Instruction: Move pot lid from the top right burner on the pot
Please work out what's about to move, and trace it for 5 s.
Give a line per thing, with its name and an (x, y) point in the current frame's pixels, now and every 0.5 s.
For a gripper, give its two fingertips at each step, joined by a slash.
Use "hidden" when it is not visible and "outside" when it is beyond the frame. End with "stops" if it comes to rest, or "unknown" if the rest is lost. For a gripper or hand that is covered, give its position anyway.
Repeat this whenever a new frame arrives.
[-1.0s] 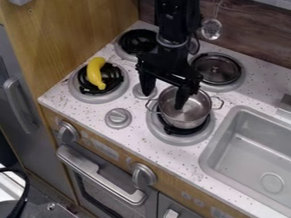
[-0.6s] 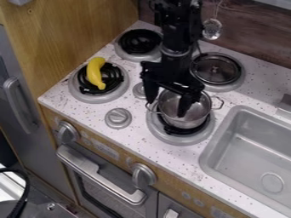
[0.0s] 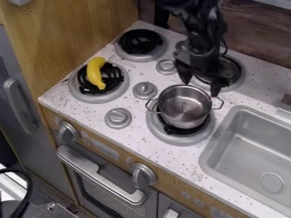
steel pot lid: (216, 69) (216, 69) (216, 69) (216, 69) (216, 69) (217, 70) (218, 71) (205, 80) (192, 88) (187, 94) (188, 98)
black robot gripper: (186, 84)/(214, 96) (200, 74)/(228, 84) (210, 67)/(236, 75) (208, 62)/(233, 71) (203, 64)/(229, 71) (211, 67)/(223, 70) (214, 69)/(222, 71) (200, 78)/(209, 81) (186, 86)/(196, 90) (181, 92)/(192, 96) (181, 97)/(193, 101)

